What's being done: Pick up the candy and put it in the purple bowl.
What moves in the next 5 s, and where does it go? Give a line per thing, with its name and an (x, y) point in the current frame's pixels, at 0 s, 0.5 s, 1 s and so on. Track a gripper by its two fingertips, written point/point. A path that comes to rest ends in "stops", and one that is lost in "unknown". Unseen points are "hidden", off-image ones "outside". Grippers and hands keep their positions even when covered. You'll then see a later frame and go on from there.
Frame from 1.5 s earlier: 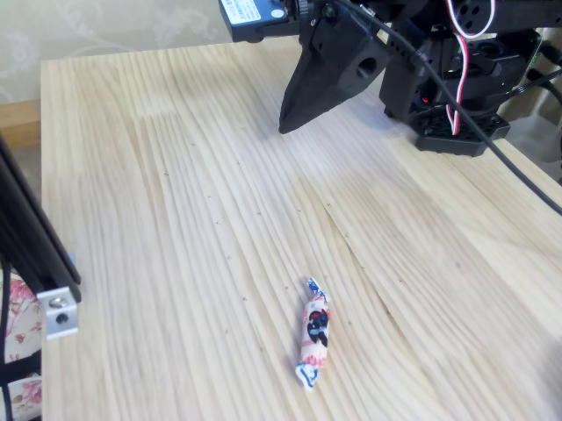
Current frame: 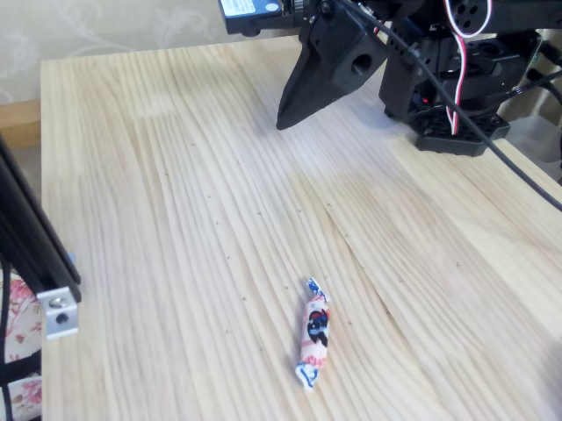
black gripper: (278, 125)/(280, 129) (277, 125)/(280, 128) (276, 124)/(279, 128) (276, 124)/(278, 127) (275, 122)/(278, 126) (274, 121)/(277, 124) (274, 121)/(277, 125) (275, 123)/(278, 126) (276, 124)/(278, 127) (275, 121)/(277, 125) (268, 110)/(271, 115)

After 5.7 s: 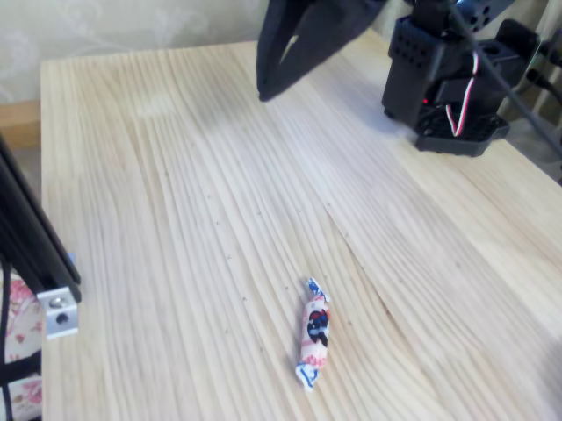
wrapped candy: (314, 333) (314, 333) (314, 333) (314, 333) (314, 333) (314, 333) (315, 333) (316, 333) (327, 314) (355, 265) hidden
black gripper: (260, 95)/(263, 100) (269, 134)/(285, 142) (279, 174)/(306, 183) (288, 236)/(339, 248) (290, 288)/(360, 303) (284, 303)/(348, 319) (282, 315)/(338, 332) (296, 323)/(332, 333) (315, 308)/(341, 315) (341, 260)/(370, 267) outside

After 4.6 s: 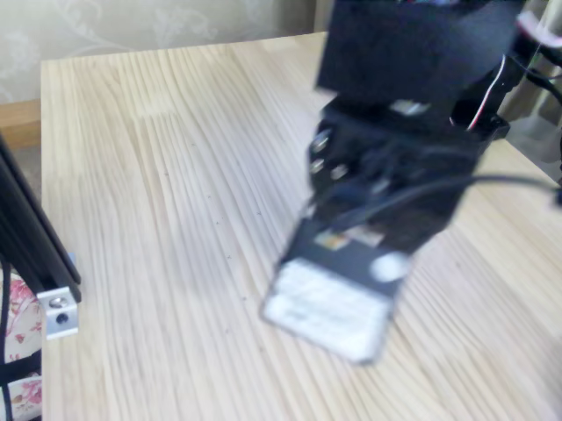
black gripper: (347, 250)/(376, 258) outside outside outside outside outside outside (452, 172)/(460, 176) (389, 153)/(395, 157) (326, 134)/(330, 138) (289, 125)/(291, 128)

